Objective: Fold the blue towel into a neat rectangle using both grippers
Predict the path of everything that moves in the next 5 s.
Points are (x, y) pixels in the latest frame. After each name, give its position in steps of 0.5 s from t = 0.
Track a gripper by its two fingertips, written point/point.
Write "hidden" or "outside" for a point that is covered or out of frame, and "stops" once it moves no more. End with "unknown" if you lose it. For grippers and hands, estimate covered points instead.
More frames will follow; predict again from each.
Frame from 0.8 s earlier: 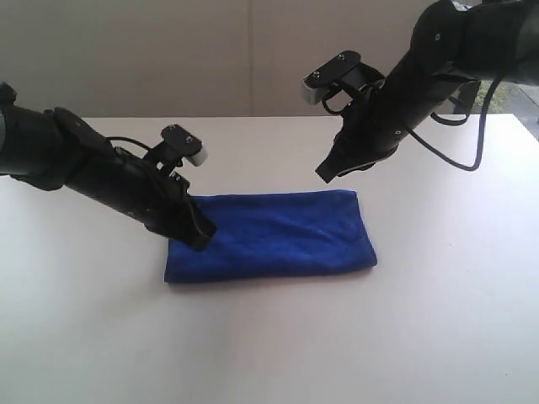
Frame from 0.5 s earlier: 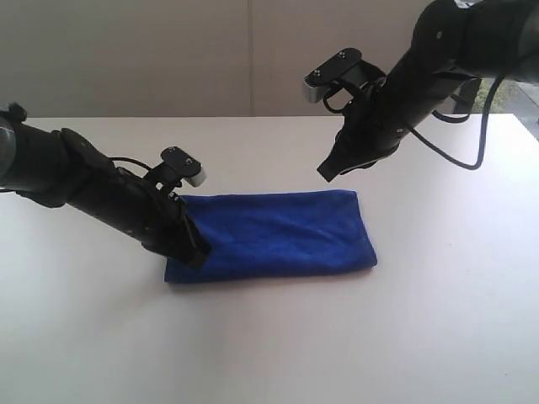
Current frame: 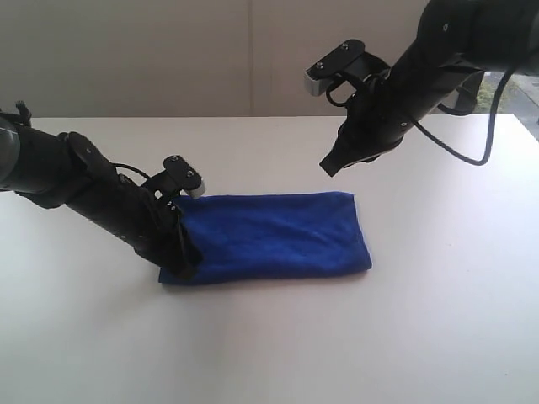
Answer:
robot's left gripper: (208, 216)/(210, 218) (205, 209)/(206, 211) (196, 152)/(198, 154) outside outside outside outside outside outside outside outside
robot's right gripper: (340, 162)/(340, 162) (340, 160)/(341, 160) (343, 129)/(343, 128) (409, 63)/(409, 63) (527, 103)/(527, 103) (525, 116)/(525, 116) stops

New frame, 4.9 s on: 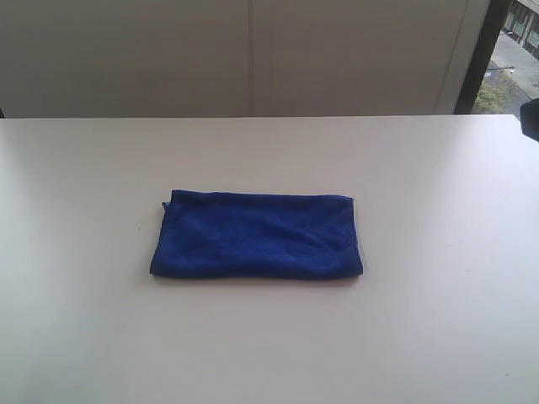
robot's right gripper: (524, 118)/(524, 118) (524, 118)/(524, 118) (520, 119)/(520, 119) outside outside outside outside outside stops

